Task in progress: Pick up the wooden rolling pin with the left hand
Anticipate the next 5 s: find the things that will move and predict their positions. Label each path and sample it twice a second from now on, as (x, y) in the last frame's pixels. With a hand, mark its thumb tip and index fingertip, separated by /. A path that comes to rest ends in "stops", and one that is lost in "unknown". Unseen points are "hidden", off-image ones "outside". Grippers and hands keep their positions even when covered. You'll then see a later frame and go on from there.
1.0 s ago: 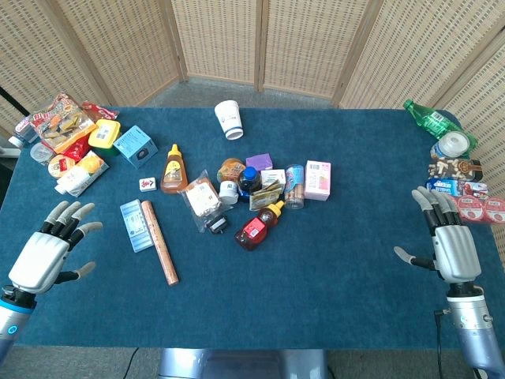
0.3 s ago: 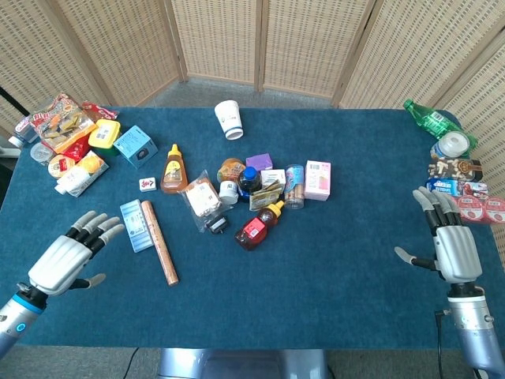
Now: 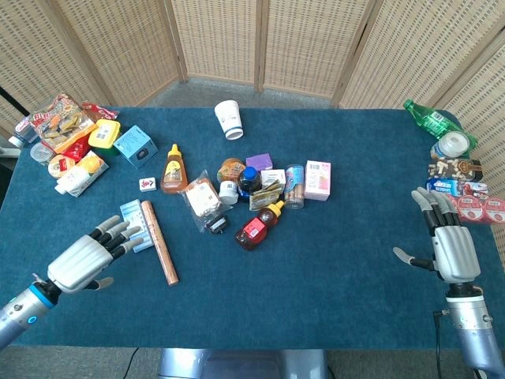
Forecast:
wooden rolling pin: (159, 242) (159, 242) (159, 242) (159, 242) (159, 242) (159, 242) (159, 243) (156, 244) (151, 242) (153, 221) (151, 203)
flat light blue box: (137, 226) (137, 226) (137, 226) (137, 226) (137, 226) (137, 226) (137, 226) (132, 229) (122, 237) stops
left robot hand: (113, 280)/(143, 240) (136, 276)/(170, 246) (148, 276)/(183, 249) (158, 269)/(182, 255) (157, 270)/(181, 256) (157, 269)/(181, 255) (158, 268)/(180, 256) (160, 266)/(179, 257) (159, 260)/(174, 254) (161, 240)/(177, 232) (160, 223)/(178, 215)

